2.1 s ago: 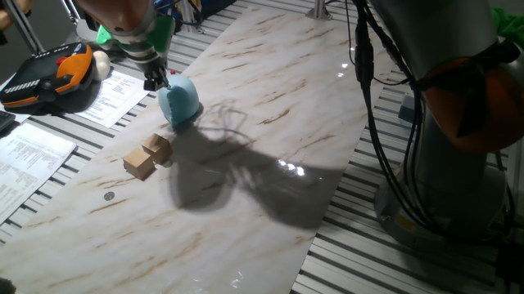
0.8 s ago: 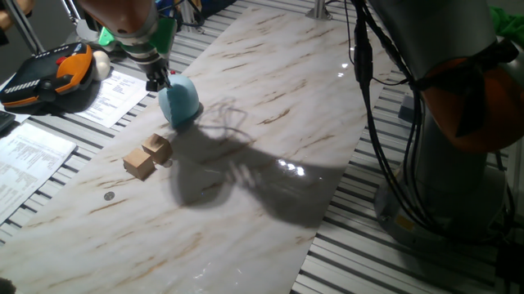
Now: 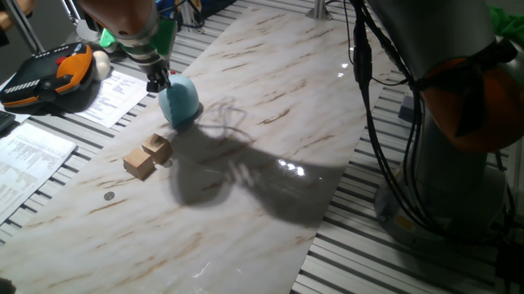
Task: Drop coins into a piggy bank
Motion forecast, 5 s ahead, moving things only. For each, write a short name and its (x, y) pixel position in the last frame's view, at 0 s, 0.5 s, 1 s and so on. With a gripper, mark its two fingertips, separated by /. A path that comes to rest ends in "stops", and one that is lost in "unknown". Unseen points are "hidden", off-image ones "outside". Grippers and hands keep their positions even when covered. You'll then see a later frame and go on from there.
gripper: (164, 85)/(164, 84) (165, 86)/(165, 85) (166, 87)/(166, 87) (165, 89)/(166, 86) (163, 90)/(167, 79) (158, 87)/(161, 80) (153, 86)/(153, 86) (154, 88)/(154, 88) (158, 90)/(158, 90) (165, 90)/(165, 90) (172, 89)/(172, 89)

